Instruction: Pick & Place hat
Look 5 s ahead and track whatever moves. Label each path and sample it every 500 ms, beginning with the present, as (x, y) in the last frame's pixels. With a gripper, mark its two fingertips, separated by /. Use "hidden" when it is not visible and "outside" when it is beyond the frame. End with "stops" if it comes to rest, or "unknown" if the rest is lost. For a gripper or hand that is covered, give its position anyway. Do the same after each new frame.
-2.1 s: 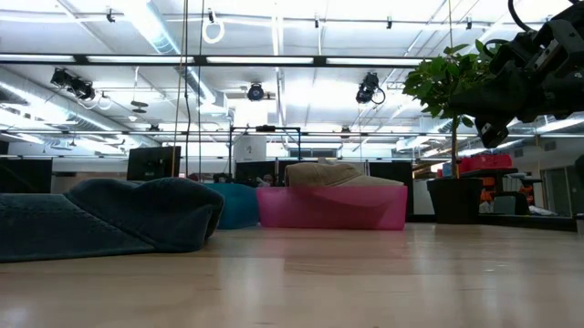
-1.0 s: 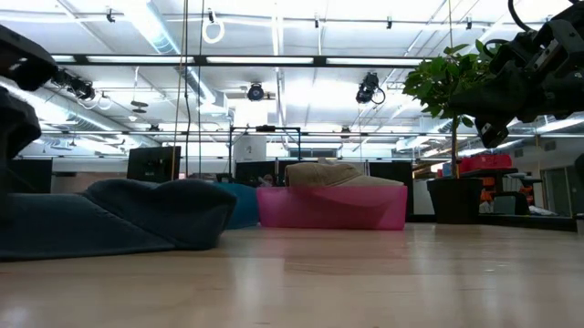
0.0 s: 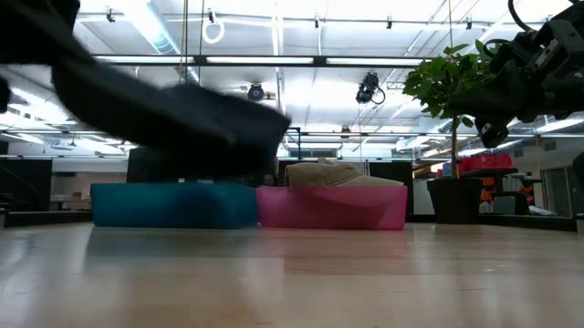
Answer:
dark blue denim cap: (175, 122) (182, 93) (192, 92) (202, 110) (201, 135) (201, 166) (198, 184) (196, 188) (195, 194) (193, 196) (192, 198)
robot's left gripper: (93, 69)/(94, 67) (128, 14)/(128, 12) (127, 67)/(128, 65) (148, 98)/(148, 98) (159, 117)/(159, 116) (148, 155)/(148, 154) (143, 182)/(143, 182) (139, 187)/(139, 185) (157, 149)/(159, 137) (192, 147)/(192, 146) (189, 210)/(189, 210)

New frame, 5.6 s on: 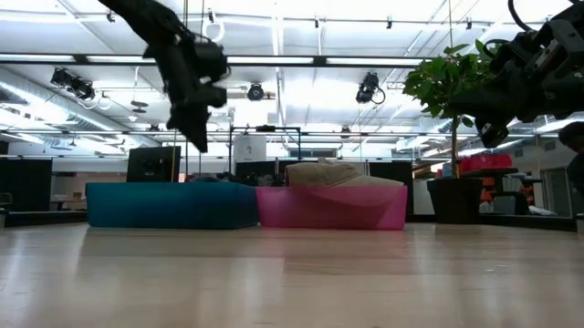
robot's left gripper: (204, 151)/(204, 151) (211, 122)/(211, 122) (233, 100)/(233, 99) (262, 30)/(262, 28) outside outside outside outside outside outside outside

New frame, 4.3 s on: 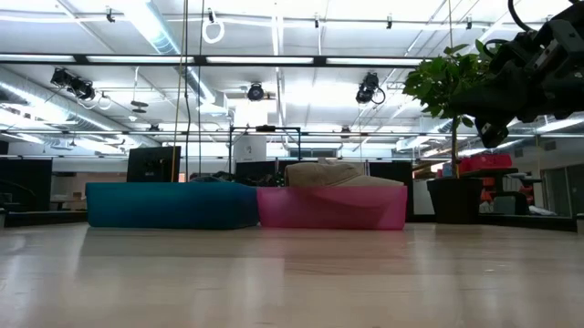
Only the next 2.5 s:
robot's left gripper: outside outside outside outside (134, 18)/(133, 17) (142, 86)/(141, 85)

